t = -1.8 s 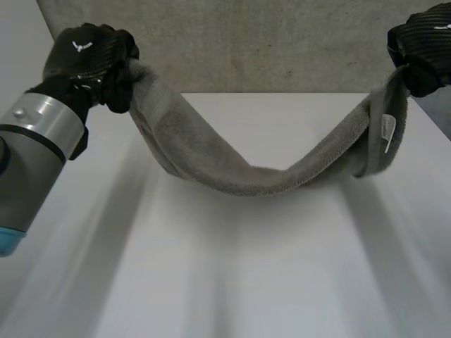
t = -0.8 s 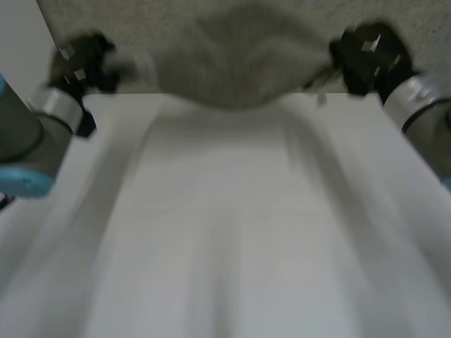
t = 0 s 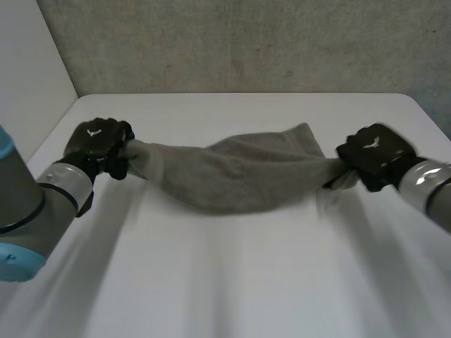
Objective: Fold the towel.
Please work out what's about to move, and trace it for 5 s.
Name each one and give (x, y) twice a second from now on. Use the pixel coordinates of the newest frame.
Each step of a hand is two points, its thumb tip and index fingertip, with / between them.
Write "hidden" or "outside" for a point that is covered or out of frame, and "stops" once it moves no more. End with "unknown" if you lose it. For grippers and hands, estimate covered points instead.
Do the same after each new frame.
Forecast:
grey towel: (245, 171) (257, 229) (263, 230) (268, 232) (271, 232) (271, 232) (271, 232) (275, 229) (256, 181) (229, 130) (237, 167)
left hand: (123, 162)/(131, 142) (121, 180)/(133, 158) (125, 175)/(137, 153) (129, 170)/(140, 149) (132, 167)/(143, 146) (133, 167)/(143, 146) (135, 171)/(146, 150) (135, 170)/(145, 149) (128, 149)/(137, 129) (121, 126)/(127, 106) (101, 185)/(120, 137)
right hand: (359, 177)/(344, 160) (386, 273)/(354, 243) (368, 234)/(343, 209) (349, 195)/(333, 175) (336, 172)/(323, 150) (330, 173)/(316, 139) (333, 180)/(322, 151) (342, 163)/(333, 147) (342, 140)/(332, 122) (335, 130)/(325, 111) (367, 179)/(355, 160)

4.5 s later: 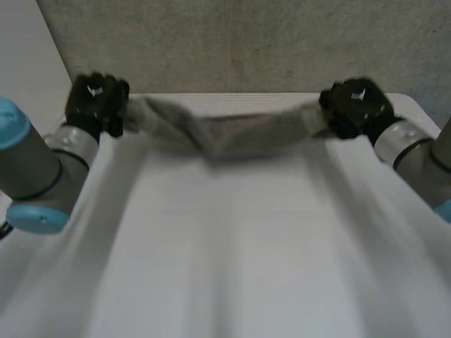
grey towel: (229, 130) (237, 167) (239, 176) (241, 178) (242, 179) (246, 169) (256, 156) (250, 166) (244, 154) (242, 173) (243, 195)
left hand: (121, 126)/(127, 106) (101, 185)/(120, 137) (108, 200)/(126, 157) (121, 204)/(136, 175) (131, 203)/(142, 183) (111, 161)/(121, 141) (66, 95)/(72, 76) (101, 128)/(107, 110) (123, 141)/(129, 123) (92, 159)/(100, 139) (83, 164)/(91, 146)
right hand: (335, 130)/(325, 111) (367, 179)/(355, 160) (376, 192)/(363, 173) (378, 196)/(366, 178) (383, 194)/(371, 175) (403, 154)/(392, 133) (429, 101)/(414, 81) (385, 144)/(370, 124) (355, 160)/(341, 140) (385, 176)/(368, 154) (403, 181)/(386, 161)

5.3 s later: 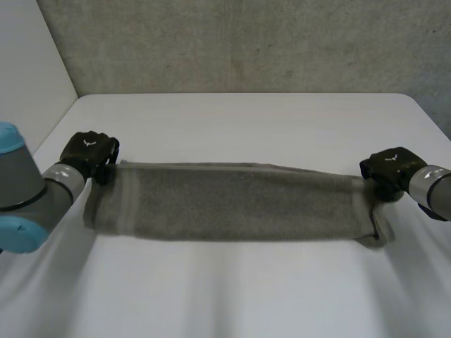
grey towel: (240, 201) (244, 198) (245, 198) (245, 198) (250, 197) (271, 198) (285, 199) (263, 199) (262, 201) stops
left hand: (104, 180)/(113, 161) (125, 178)/(135, 135) (110, 175)/(120, 115) (112, 207)/(126, 151) (113, 210)/(128, 168) (112, 202)/(126, 156) (114, 186)/(125, 130) (134, 177)/(147, 117) (179, 183)/(194, 123) (222, 207)/(237, 152) (200, 224)/(209, 172)
right hand: (381, 193)/(365, 175) (376, 194)/(361, 152) (393, 185)/(372, 136) (386, 223)/(367, 178) (398, 236)/(381, 195) (398, 236)/(384, 200) outside (239, 189)/(213, 162) (256, 221)/(225, 177) (329, 224)/(303, 174) (330, 220)/(307, 185)

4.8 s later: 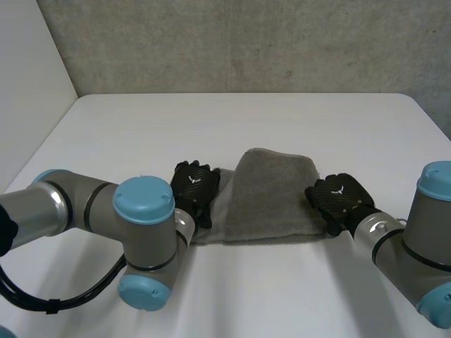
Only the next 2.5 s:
grey towel: (259, 201) (261, 204) (262, 206) (262, 206) (261, 205) (231, 200)
left hand: (206, 225)/(216, 176) (190, 222)/(197, 166) (169, 212)/(174, 151) (169, 208)/(173, 139) (176, 210)/(180, 138) (147, 183)/(144, 107)
right hand: (332, 232)/(309, 196) (327, 202)/(303, 168) (327, 198)/(303, 154) (338, 231)/(316, 183) (343, 230)/(328, 201) (231, 218)/(213, 190)

